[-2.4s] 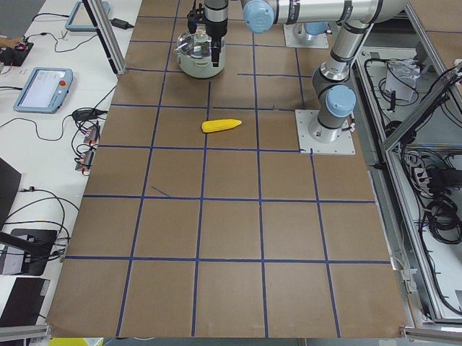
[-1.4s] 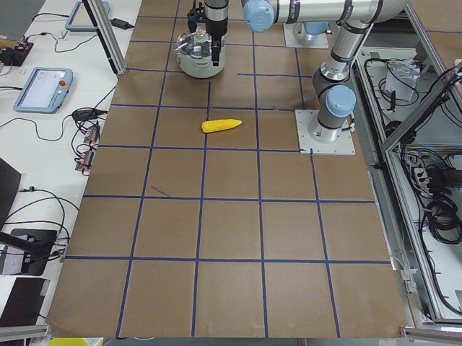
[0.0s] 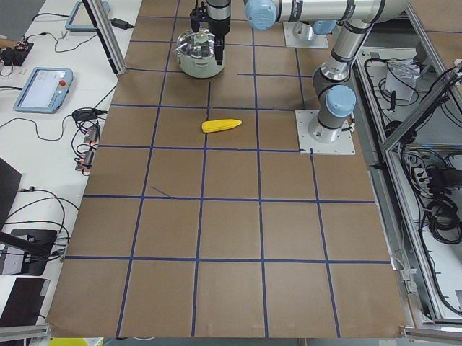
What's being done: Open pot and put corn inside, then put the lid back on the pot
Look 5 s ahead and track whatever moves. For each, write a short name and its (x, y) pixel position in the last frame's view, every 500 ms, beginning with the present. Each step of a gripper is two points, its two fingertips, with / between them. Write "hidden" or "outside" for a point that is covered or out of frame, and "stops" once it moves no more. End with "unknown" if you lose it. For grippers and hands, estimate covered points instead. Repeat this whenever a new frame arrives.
glass pot lid: (201, 43) (201, 43) (201, 43) (201, 43) (201, 43) (201, 43) (201, 43) (201, 43) (201, 43) (201, 41) (202, 33)
robot's left gripper: (220, 65)/(220, 49) (219, 66)/(220, 50) (219, 65)/(220, 49) (219, 71)/(220, 55) (213, 92)/(213, 76) (207, 120)/(205, 104) (212, 129)/(207, 115) (216, 129)/(210, 116) (214, 134)/(209, 121) (211, 132)/(208, 123) (209, 127)/(207, 122)
robot's right gripper: (212, 24)/(209, 14) (211, 30)/(209, 20) (204, 33)/(201, 22) (197, 34)/(197, 24) (195, 36)/(198, 26) (200, 39)/(202, 29) (201, 40)/(203, 30) (200, 40)/(201, 31) (199, 41)/(200, 34) (199, 40)/(200, 35) (201, 35)/(201, 29)

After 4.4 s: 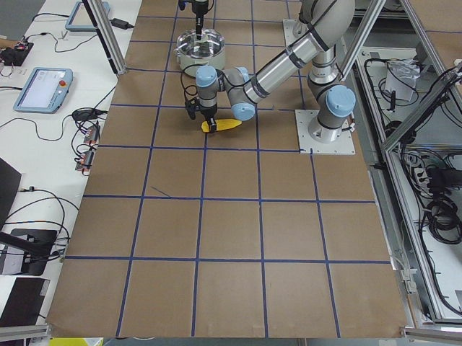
yellow corn cob: (220, 125) (219, 119) (218, 112) (212, 86) (206, 60) (201, 42) (201, 44) (200, 50) (199, 52) stops
glass pot lid: (201, 43) (202, 34) (204, 27) hidden hidden hidden hidden hidden hidden hidden (212, 29)
robot's left gripper: (212, 133)/(208, 123) (209, 128)/(207, 123) (208, 118)/(206, 114) (204, 76)/(202, 72) (200, 49)/(197, 45) (196, 46)/(193, 42) (199, 49)/(191, 41) (198, 58)/(189, 43) (193, 76)/(189, 59) (211, 79)/(208, 63) (221, 70)/(219, 55)
robot's right gripper: (199, 40)/(200, 35) (200, 36)/(201, 31) (202, 23)/(203, 17) outside outside outside outside outside outside (214, 14)/(214, 9) (212, 29)/(211, 24)

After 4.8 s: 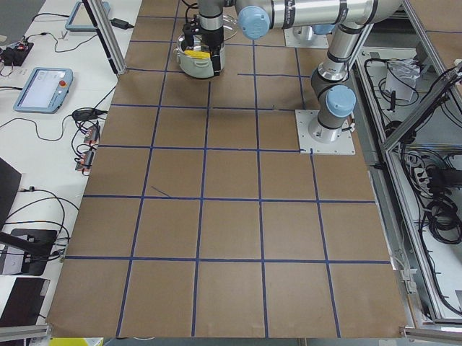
glass pot lid: (214, 27) (209, 32) (205, 37) (203, 39) stops
robot's left gripper: (219, 74)/(216, 58) (223, 66)/(223, 50) (229, 65)/(227, 49) (230, 63)/(228, 47) (230, 65)/(228, 50) (224, 71)/(222, 55) (208, 67)/(209, 52) (208, 63)/(209, 49) (210, 59)/(213, 45) stops
robot's right gripper: (213, 26)/(212, 21) (207, 31)/(206, 25) (206, 35)/(205, 29) (205, 37)/(205, 31) (204, 38)/(204, 32) (203, 39)/(202, 34) (203, 40)/(202, 34) (203, 40)/(202, 34) (202, 39)/(201, 33) (199, 38)/(198, 29) (193, 30)/(192, 21)

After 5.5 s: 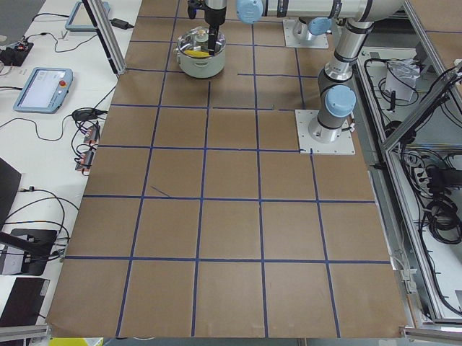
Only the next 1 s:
robot's right gripper: (196, 1)/outside outside outside

